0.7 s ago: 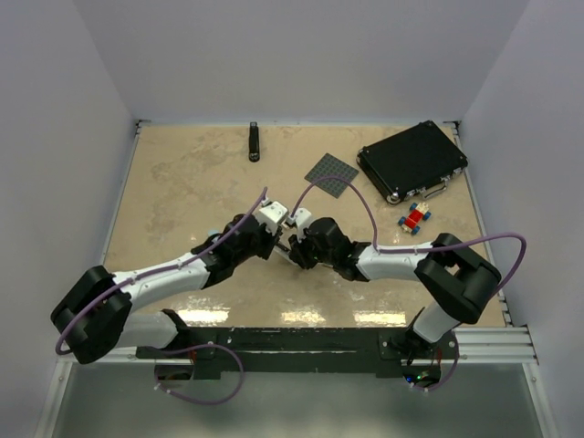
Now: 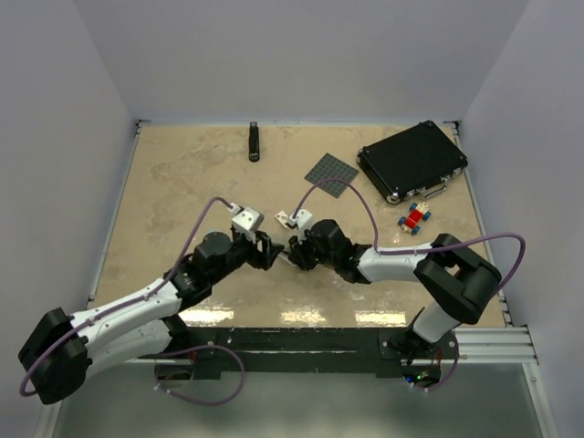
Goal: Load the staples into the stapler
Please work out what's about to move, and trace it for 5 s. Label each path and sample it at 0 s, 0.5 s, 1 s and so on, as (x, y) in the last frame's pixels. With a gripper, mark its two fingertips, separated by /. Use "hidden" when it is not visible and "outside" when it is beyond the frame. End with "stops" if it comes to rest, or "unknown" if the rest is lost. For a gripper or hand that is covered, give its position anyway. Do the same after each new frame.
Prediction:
grey-green stapler: (284, 253) (284, 253) (284, 253) (284, 253) (284, 253) (275, 246) (260, 233) (256, 230) stops
robot's left gripper: (265, 233)/(282, 244) (213, 206)/(239, 210) (196, 202)/(225, 205) (196, 205)/(225, 208) (195, 205)/(225, 208) (194, 204)/(223, 207) (191, 203)/(222, 205) (178, 199)/(214, 199) (159, 206)/(195, 198) (134, 214)/(171, 199) (134, 220)/(167, 201)
robot's right gripper: (289, 257)/(292, 254) (289, 258)/(300, 247) (286, 255)/(298, 245) (292, 259)/(299, 253) (294, 261)/(299, 257) (286, 253)/(291, 249) (259, 233)/(269, 224) (275, 197)/(300, 189) (386, 160)/(419, 171) (427, 187)/(461, 202) (422, 197)/(457, 209)

